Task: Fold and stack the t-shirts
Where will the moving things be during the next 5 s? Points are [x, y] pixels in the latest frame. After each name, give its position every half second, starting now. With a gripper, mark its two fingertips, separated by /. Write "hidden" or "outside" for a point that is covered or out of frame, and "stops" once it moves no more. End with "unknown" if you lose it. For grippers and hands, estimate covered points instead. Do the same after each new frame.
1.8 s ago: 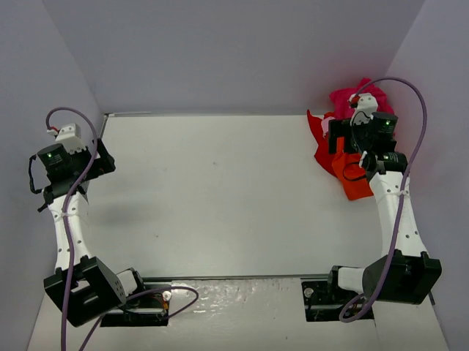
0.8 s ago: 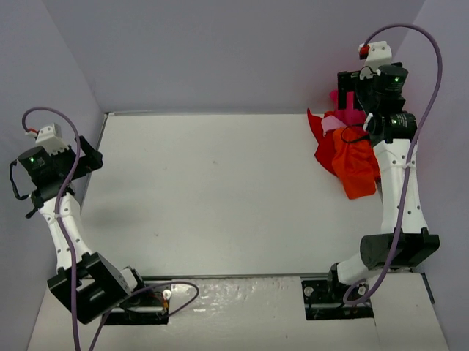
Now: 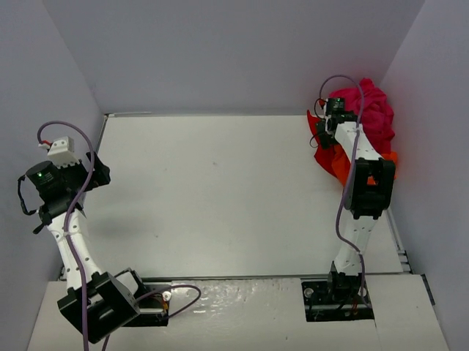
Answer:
right gripper: [324, 148]/[347, 144] [328, 149]/[350, 146] [336, 149]/[343, 148] [329, 147]/[354, 145] [332, 147]/[343, 146] [333, 148]/[342, 146] [332, 148]/[350, 144] [330, 149]/[353, 144] [326, 152]/[349, 147] [323, 157]/[344, 151] [328, 157]/[337, 154]

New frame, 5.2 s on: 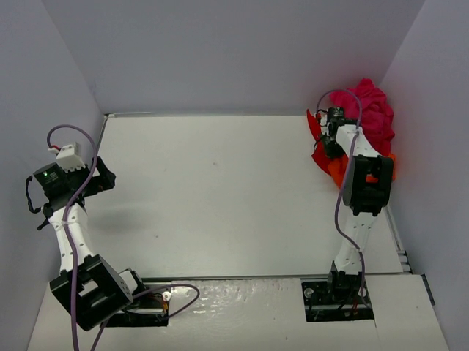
orange t-shirt: [357, 164] [355, 161] [351, 162] [274, 132] [228, 190] [221, 206] stops
dark red t-shirt: [339, 147] [334, 152] [327, 158] [327, 159] [327, 159] [327, 159] [334, 158] [340, 158] [345, 158] stops
magenta t-shirt: [364, 116] [364, 118] [361, 123] stops
light pink t-shirt: [334, 127] hidden [325, 132] [325, 132] hidden [325, 132] [326, 132] hidden hidden [331, 134] [331, 134]
left gripper: [71, 171]/[98, 156] [71, 171]/[98, 156] [72, 171]/[99, 156] [72, 172]/[100, 158] [73, 172]/[100, 158] [74, 172]/[102, 159] [80, 171]/[108, 160] [90, 163]/[118, 156] [99, 152]/[130, 152] [117, 148]/[146, 154] [159, 163]/[178, 169]
right gripper: [331, 156]/[335, 154] [348, 136]/[352, 136] [347, 135]/[350, 135] [294, 114]/[296, 116] [286, 145]/[301, 135] [285, 163]/[301, 153] [309, 165]/[323, 158] [308, 164]/[324, 156] [299, 163]/[318, 152] [277, 188]/[293, 174] [274, 195]/[290, 180]

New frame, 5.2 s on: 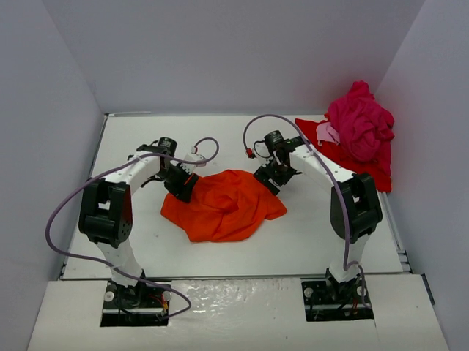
orange t-shirt: [221, 206] [212, 197] [197, 188] [173, 185] [171, 186] [167, 181] [161, 176] [159, 175] [163, 176] [172, 177] [174, 181]
left gripper: [180, 172]/[195, 178] [178, 146]/[186, 150] [172, 127]/[175, 129] [166, 132]/[169, 134] [173, 132]/[176, 134] [158, 125]/[161, 127] [139, 120]/[142, 121] [137, 122]/[140, 123] [138, 126]/[141, 128] [142, 132]/[145, 133] [149, 137]/[152, 139]
right gripper: [275, 195]/[291, 180] [276, 197]/[293, 182] [277, 197]/[294, 181] [269, 184]/[285, 166] [250, 197]/[260, 177] [226, 221]/[228, 201] [204, 225]/[204, 206] [186, 219]/[186, 208] [207, 203]/[209, 197] [265, 176]/[268, 165] [230, 189]/[233, 176]

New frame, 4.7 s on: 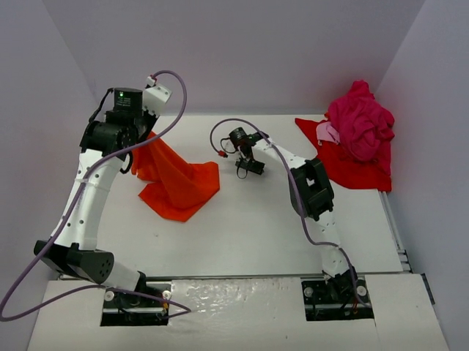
orange t-shirt: [174, 178] [174, 183] [174, 183] [174, 183] [174, 183] [175, 184] [175, 184] [175, 184] [175, 182] [184, 182] [219, 183]
left gripper: [145, 134]/[148, 135] [152, 139]/[155, 141] [154, 139]/[157, 141] [153, 138]/[156, 139] [153, 140]/[156, 141] [154, 144]/[157, 145] [155, 143]/[158, 144] [155, 143]/[158, 144] [155, 143]/[158, 144] [156, 145]/[159, 147] [168, 157]/[171, 158]
right gripper: [261, 174]/[265, 164] [210, 199]/[212, 184] [203, 220]/[203, 203] [194, 228]/[194, 211] [198, 223]/[198, 216] [247, 199]/[252, 187] [225, 213]/[228, 196] [201, 226]/[201, 209] [181, 220]/[181, 213] [209, 205]/[210, 201] [265, 183]/[267, 180]

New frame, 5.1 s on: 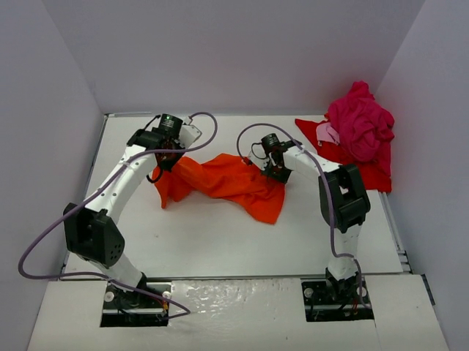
orange t-shirt: [227, 183] [236, 173] [236, 174] [237, 175] [237, 175] [237, 176] [237, 176] [237, 177] [237, 176] [237, 176] [237, 181]
left gripper: [171, 159]/[174, 161] [189, 149]/[192, 151] [179, 149]/[190, 158] [178, 169]/[180, 188] [180, 187]/[180, 205] [182, 180]/[183, 183] [183, 171]/[184, 176] [185, 190]/[185, 211] [183, 184]/[183, 189] [194, 171]/[194, 175] [200, 189]/[200, 195]
right gripper: [277, 178]/[279, 175] [289, 167]/[291, 165] [289, 172]/[291, 169] [289, 174]/[291, 171] [289, 175]/[292, 172] [287, 176]/[290, 173] [288, 179]/[290, 176] stops

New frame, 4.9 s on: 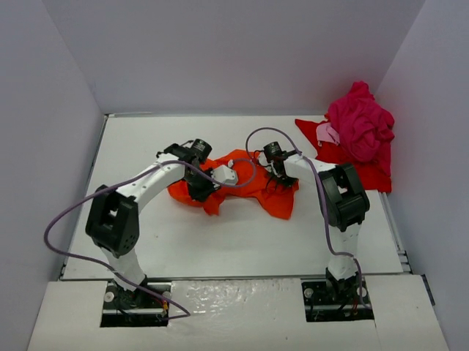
orange t-shirt: [237, 181] [237, 181] [237, 179] [252, 177] [265, 176] [266, 176] [266, 176] [267, 176] [268, 175] [265, 177] [258, 177]
left gripper: [199, 192]/[198, 195] [201, 173]/[211, 190] [198, 191]/[196, 206] [194, 191]/[203, 204] [198, 185]/[219, 196] [210, 193]/[230, 205] [221, 199]/[237, 210] [224, 191]/[226, 194] [201, 169]/[201, 173] [202, 165]/[203, 169] [197, 163]/[198, 167]
right gripper: [288, 183]/[290, 180] [288, 183]/[290, 180] [297, 167]/[300, 165] [305, 158]/[308, 156] [308, 156]/[314, 152] [309, 159]/[322, 150] [309, 161]/[327, 150] [308, 164]/[325, 152] [302, 168]/[318, 156] [303, 191]/[316, 177] [308, 211]/[319, 194]

